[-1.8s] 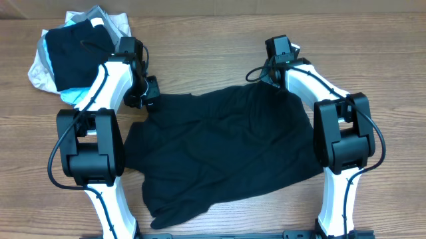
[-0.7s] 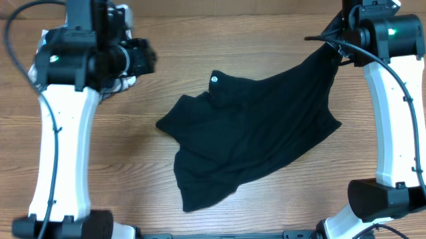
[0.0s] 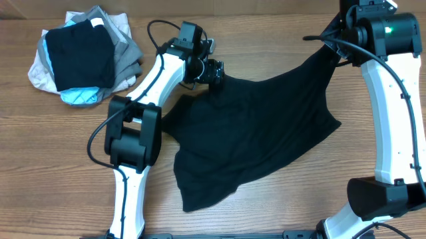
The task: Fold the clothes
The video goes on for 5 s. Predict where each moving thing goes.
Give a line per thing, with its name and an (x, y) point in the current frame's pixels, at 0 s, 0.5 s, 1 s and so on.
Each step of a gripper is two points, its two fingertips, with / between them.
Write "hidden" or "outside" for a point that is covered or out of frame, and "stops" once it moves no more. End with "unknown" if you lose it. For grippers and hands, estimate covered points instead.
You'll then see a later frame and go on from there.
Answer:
black t-shirt: (250, 127) (250, 127) (248, 125) (247, 118) (247, 112) (243, 103) stops
robot's left gripper: (203, 77)/(224, 76) (210, 73)/(226, 73) (215, 82)/(215, 82) (190, 33)/(190, 33) (174, 44)/(174, 44) (142, 11)/(143, 11) (151, 18)/(183, 14) (152, 43)/(190, 43) (155, 86)/(197, 89) (169, 129)/(209, 132) (183, 178)/(218, 180)
robot's right gripper: (342, 44)/(342, 44) (342, 46)/(342, 46) (342, 46)/(342, 46) (353, 52)/(353, 52) (392, 61)/(392, 61) (385, 28)/(385, 28) (319, 23)/(348, 43) (347, 51)/(376, 74) (362, 70)/(392, 99) (361, 91)/(393, 121) (352, 97)/(379, 124)

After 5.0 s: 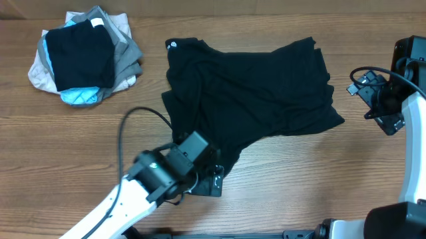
robot's left gripper: (183, 178)/(218, 180) (190, 188)/(222, 187) (192, 194)/(221, 190) (200, 187)/(221, 183) (204, 187)/(211, 186) (204, 187)/(212, 186) (204, 187)/(212, 186) (204, 187)/(212, 186) (204, 187)/(212, 186) (205, 188)/(206, 188) (191, 182)/(192, 182)
robot's right gripper: (352, 97)/(379, 124) (350, 96)/(377, 122) (350, 94)/(377, 120) (350, 91)/(378, 116) (338, 97)/(362, 120) (335, 108)/(350, 122) (324, 109)/(339, 121) (320, 116)/(334, 125) (318, 118)/(328, 125) (324, 123)/(325, 123) (336, 126)/(337, 127)

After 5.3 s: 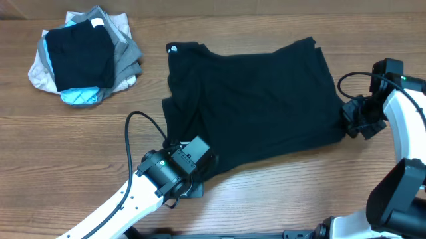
black t-shirt: (250, 109) (254, 123) (257, 129) (262, 138) (264, 140) (264, 140) (264, 140) (264, 140) (263, 140) (240, 131) (227, 128)
robot's left gripper: (186, 187)/(186, 187) (180, 200)/(180, 200) (196, 210)/(196, 210) (188, 224)/(212, 228) (166, 169)/(201, 165) (154, 147)/(173, 141) (172, 131)/(172, 131) (182, 132)/(182, 132) (188, 122)/(188, 122) (156, 110)/(156, 110) (129, 113)/(140, 108)
robot's right gripper: (347, 131)/(347, 131) (352, 148)/(352, 148) (358, 150)/(358, 151) (354, 134)/(376, 163) (347, 129)/(371, 156) (346, 127)/(369, 154) (343, 124)/(366, 151) stops

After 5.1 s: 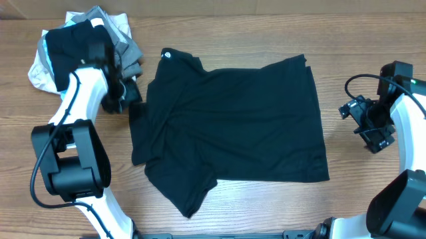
black t-shirt: (225, 127) (225, 127) (225, 127) (235, 127) (244, 126) (248, 127) (248, 127) (248, 127) (248, 127) (248, 127) (242, 125)
robot's left gripper: (122, 106)/(139, 98) (154, 113)/(172, 108) (181, 124)/(202, 125) (179, 123)/(202, 125) (178, 126)/(201, 128) (179, 119)/(203, 121) (154, 97)/(178, 97) (171, 102)/(192, 105) (174, 102)/(186, 104) (173, 94)/(174, 94) (171, 86)/(171, 86)
robot's right gripper: (342, 119)/(364, 145) (302, 102)/(306, 104) (296, 104)/(297, 105) (304, 97)/(304, 97) (333, 98)/(333, 98) (347, 81)/(355, 88) (304, 77)/(320, 87) (278, 84)/(296, 91) (281, 87)/(299, 93) (281, 99)/(296, 105) (281, 101)/(297, 107)

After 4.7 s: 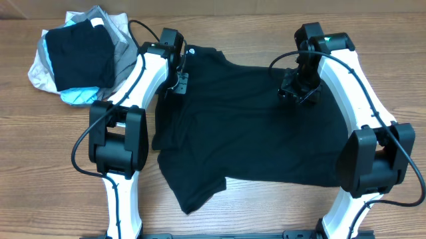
black t-shirt: (248, 127) (239, 123) (235, 122) (232, 120) (231, 119) (231, 119) (231, 119) (231, 120) (231, 123) (232, 127) (232, 127)
robot's left gripper: (174, 92)/(175, 92) (155, 79)/(157, 79) (124, 70)/(155, 70) (152, 98)/(186, 98) (157, 126)/(192, 126) (185, 173)/(196, 172) (187, 181)/(187, 181) (184, 194)/(185, 194) (189, 208)/(189, 208) (186, 220)/(187, 220) (169, 227)/(170, 227)
robot's right gripper: (281, 100)/(297, 105) (282, 103)/(297, 108) (275, 105)/(290, 110) (286, 118)/(297, 122) (296, 137)/(314, 146) (294, 146)/(302, 151) (295, 154)/(297, 155) (309, 158)/(309, 158) (314, 162)/(314, 162) (341, 169)/(341, 169) (359, 158)/(359, 158)

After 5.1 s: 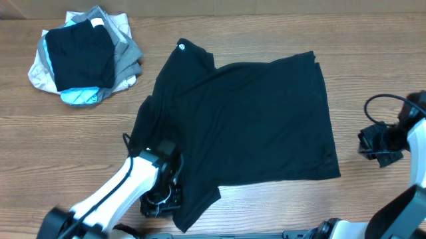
robot's left gripper: (171, 219)/(171, 219) (168, 169)/(174, 168) (163, 158)/(163, 158) (145, 157)/(146, 156) (140, 162)/(142, 161) (137, 170)/(152, 163) (119, 139)/(152, 127) (130, 171)/(166, 161) (159, 209)/(193, 201) (160, 225)/(189, 210) (162, 223)/(188, 206)
robot's right gripper: (357, 151)/(358, 152) (307, 128)/(322, 138) (306, 146)/(309, 149) (307, 159)/(307, 159) (320, 167)/(320, 167) (328, 164)/(330, 168) (331, 126)/(351, 151) (335, 134)/(360, 162) (332, 137)/(357, 164) (332, 136)/(358, 162) (330, 134)/(356, 160)

